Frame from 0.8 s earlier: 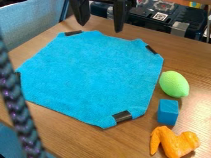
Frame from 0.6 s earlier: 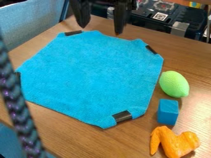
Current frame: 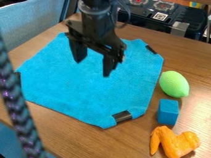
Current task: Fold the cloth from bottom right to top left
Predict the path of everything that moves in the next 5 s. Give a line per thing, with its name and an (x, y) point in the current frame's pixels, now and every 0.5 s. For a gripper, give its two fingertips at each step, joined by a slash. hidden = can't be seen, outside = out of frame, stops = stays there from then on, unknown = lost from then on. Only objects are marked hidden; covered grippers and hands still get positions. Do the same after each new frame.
blue cloth: (90, 76) (90, 76) (90, 76) (90, 76) (90, 76) (91, 76) (87, 80) (85, 78) (84, 70) (85, 62) (78, 49)
black robot gripper: (78, 63)/(106, 77) (81, 84)/(107, 104) (85, 94)/(111, 114) (92, 102)/(117, 121) (100, 109)/(122, 127) (112, 117)/(126, 127) (106, 124)/(111, 127) (92, 103)/(97, 109) (94, 72)/(98, 77) (88, 41)/(93, 45) (72, 18)/(76, 20)

